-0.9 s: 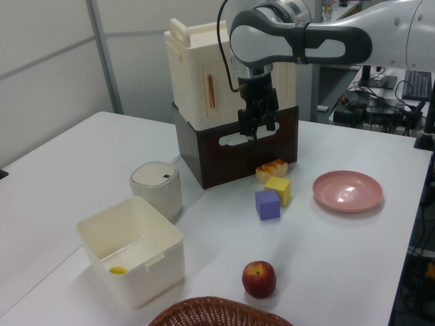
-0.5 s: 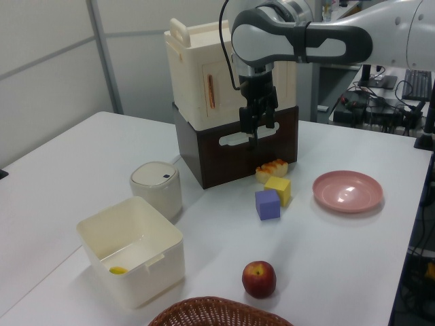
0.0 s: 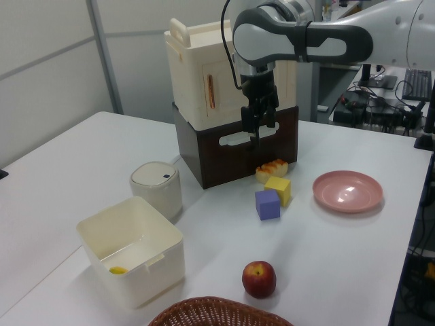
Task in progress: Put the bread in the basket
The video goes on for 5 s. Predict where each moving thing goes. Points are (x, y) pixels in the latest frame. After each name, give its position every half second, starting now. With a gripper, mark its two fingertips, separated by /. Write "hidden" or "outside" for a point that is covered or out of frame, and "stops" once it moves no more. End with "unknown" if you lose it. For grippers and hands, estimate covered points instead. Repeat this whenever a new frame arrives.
toasted bread roll: (272, 170) (272, 170) (272, 170) (272, 170) (272, 170) (272, 170) (271, 171) (270, 169) (270, 165) (247, 173) (218, 214)
gripper: (271, 127)/(257, 144) (271, 120)/(255, 136) (285, 110)/(268, 125) (291, 132)/(274, 147) (281, 152)/(262, 165) (272, 160)/(254, 171) (271, 167)/(258, 176) (265, 169)/(264, 169) (266, 158)/(266, 158) (245, 166)/(245, 167) (209, 213)/(208, 213)

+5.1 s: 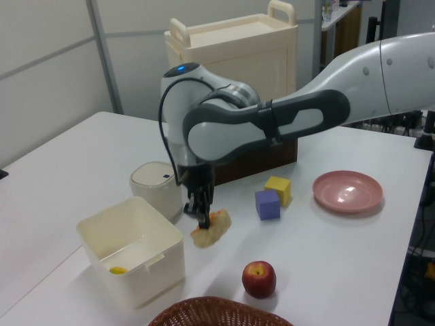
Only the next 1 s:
toasted bread roll: (211, 228) (213, 294) (208, 321)
gripper: (205, 226)/(205, 227) (197, 272)/(196, 274) (197, 257)/(189, 288)

